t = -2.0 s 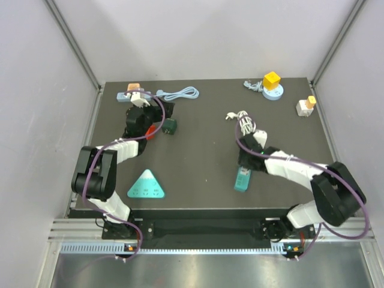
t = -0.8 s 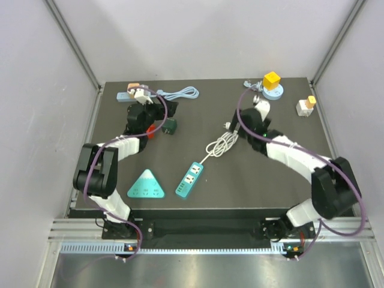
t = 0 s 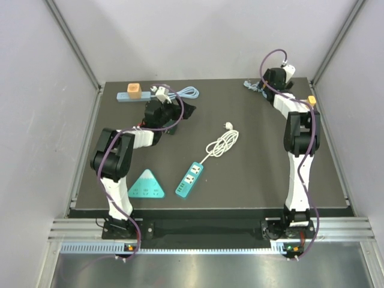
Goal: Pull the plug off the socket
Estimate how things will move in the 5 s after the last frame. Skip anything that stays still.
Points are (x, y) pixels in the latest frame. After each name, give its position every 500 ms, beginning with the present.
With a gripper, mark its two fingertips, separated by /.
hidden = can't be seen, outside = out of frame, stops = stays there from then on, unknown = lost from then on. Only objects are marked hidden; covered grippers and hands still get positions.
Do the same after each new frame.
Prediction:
round light blue socket: hidden hidden (268, 86) (267, 85) (267, 85) (269, 86) (274, 118) (268, 138) (266, 142) stops
yellow cube plug: (271, 80) hidden hidden (266, 76) (266, 76) hidden hidden hidden (265, 130) stops
robot's left gripper: (183, 107)/(195, 107) (186, 108)/(198, 108) (186, 108)/(198, 108) (186, 108)/(198, 108) (187, 109)/(198, 108) (187, 108)/(199, 108) (197, 106)/(207, 107) (211, 113)/(222, 115) (228, 122)/(241, 130) (252, 121)/(264, 135) (255, 127)/(265, 141)
robot's right gripper: (262, 85)/(277, 93) (259, 82)/(269, 87) (254, 83)/(261, 86) (248, 73)/(257, 76) (247, 80)/(254, 84) (254, 82)/(254, 82) (260, 111)/(260, 111) (241, 130)/(252, 133) (259, 110)/(277, 118) (287, 133)/(300, 146) (286, 134)/(296, 147)

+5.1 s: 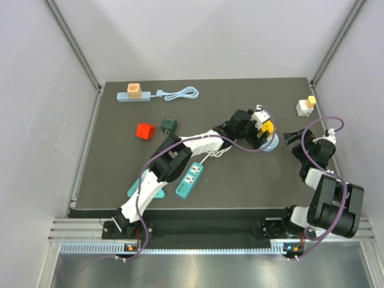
yellow cube plug: (266, 128) (267, 128) (266, 127) (263, 125) (264, 124) (263, 124) (262, 123) (261, 116) (256, 105) (204, 121) (189, 129)
robot's left gripper: (256, 127)/(267, 141) (261, 126)/(270, 137) (260, 125)/(268, 134) (258, 125)/(268, 132) (258, 125)/(269, 131) (258, 125)/(268, 128) (257, 126)/(268, 130) (258, 116)/(269, 117) (246, 106)/(260, 109) (190, 120)/(204, 122) (179, 132)/(192, 135)
robot's right gripper: (285, 134)/(295, 147) (282, 136)/(290, 149) (278, 137)/(285, 148) (274, 136)/(277, 145) (270, 136)/(271, 140) stops

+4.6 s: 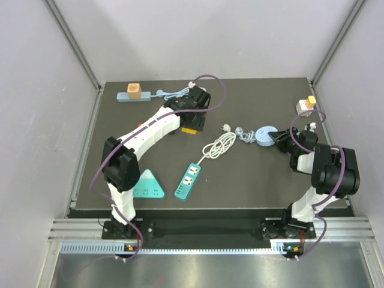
round light blue socket: (266, 136) (266, 136) (263, 140) (257, 147) (241, 172) (229, 187) (228, 190) stops
robot's left gripper: (183, 125)/(197, 128) (177, 133)/(190, 136) (178, 131)/(195, 134) (179, 119)/(198, 122) (179, 123)/(198, 124) (177, 125)/(196, 125) (169, 122)/(189, 122) (154, 108)/(174, 106) (152, 93)/(169, 88) (152, 96)/(168, 91) (147, 96)/(163, 90)
robot's right gripper: (270, 134)/(272, 138) (270, 134)/(272, 137) (269, 135)/(271, 139) (256, 149)/(260, 151) (242, 176)/(245, 179) (221, 196)/(225, 198) (234, 168)/(252, 173) (212, 116)/(231, 117) (190, 94)/(204, 96) (190, 93)/(199, 97) (193, 92)/(196, 95)

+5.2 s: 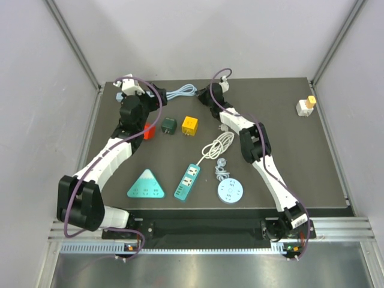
yellow cube plug: (190, 126) (190, 126) (190, 126) (190, 126) (190, 126) (190, 127) (195, 133) stops
light blue power strip: (133, 97) (133, 97) (133, 97) (133, 96) (134, 96) (150, 98) (165, 101) stops
peach cube plug: hidden (133, 91) (133, 91) (133, 90) (134, 90) (150, 92) (166, 94) hidden hidden (166, 94) hidden
robot's left gripper: (148, 95)/(164, 89) (156, 90)/(169, 84) (162, 96)/(171, 86) (167, 105)/(170, 93) (170, 95)/(170, 95) (189, 104)/(189, 104) (197, 114)/(207, 101) (170, 93)/(184, 86) (163, 94)/(179, 90) (158, 96)/(175, 94) (161, 100)/(172, 98)
robot's right gripper: (195, 94)/(195, 94) (197, 99)/(197, 99) (210, 91)/(210, 91) (225, 95)/(225, 95) (226, 91)/(226, 91) (225, 91)/(225, 91) (225, 89)/(225, 89) (218, 89)/(218, 89) (205, 94)/(205, 94) (190, 99)/(190, 99) (185, 101)/(186, 101)

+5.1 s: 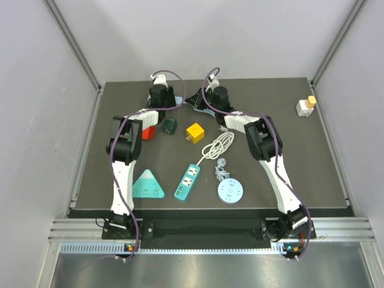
light blue power strip: (166, 100) (167, 100) (170, 102) (171, 103) (172, 102) (172, 102) (173, 101) (173, 102) (173, 103) (172, 102) (184, 105)
peach cube plug: hidden hidden hidden hidden hidden hidden hidden hidden hidden (171, 98) (185, 89)
robot's left gripper: (161, 100)/(172, 99) (165, 101)/(176, 100) (168, 104)/(179, 101) (167, 105)/(177, 100) (169, 104)/(179, 99) (169, 105)/(180, 100) (172, 104)/(182, 99) (171, 104)/(181, 99) (170, 104)/(180, 99) (170, 107)/(178, 100) (177, 99)/(187, 93)
robot's right gripper: (185, 101)/(186, 101) (183, 101)/(185, 101) (185, 103)/(188, 105) (186, 104)/(191, 107) (184, 100)/(189, 103) (186, 100)/(190, 103) (185, 99)/(188, 101) (186, 99)/(188, 101) (185, 100)/(188, 102) (184, 100)/(187, 102) (191, 99)/(194, 102)

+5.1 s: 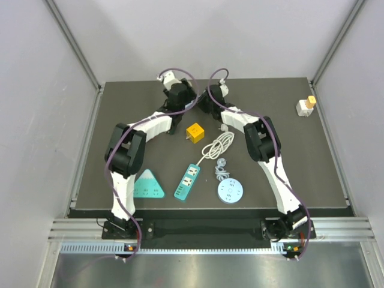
light blue power strip: (185, 105) (182, 106) (182, 106) (182, 106) (183, 106) (184, 106) (184, 106) (184, 106) (191, 101) (225, 106) (241, 130)
peach cube plug: (187, 88) hidden hidden (122, 131) (127, 137) (128, 139) (126, 141) (123, 145) stops
robot's left gripper: (181, 95)/(192, 89) (167, 95)/(179, 90) (119, 121)/(131, 114) (118, 138)/(128, 129) (126, 144)/(135, 135) (123, 146)/(135, 133) (119, 142)/(131, 127) (119, 135)/(132, 120) (122, 132)/(134, 117) (130, 132)/(142, 118) (144, 135)/(156, 123)
robot's right gripper: (194, 102)/(197, 104) (196, 102)/(196, 102) (195, 102)/(195, 102) (195, 106)/(195, 106) (204, 105)/(204, 105) (209, 104)/(210, 104) (205, 95)/(215, 93) (216, 102)/(229, 99) (225, 101)/(226, 101) (255, 126)/(256, 127) (258, 169)/(260, 169)

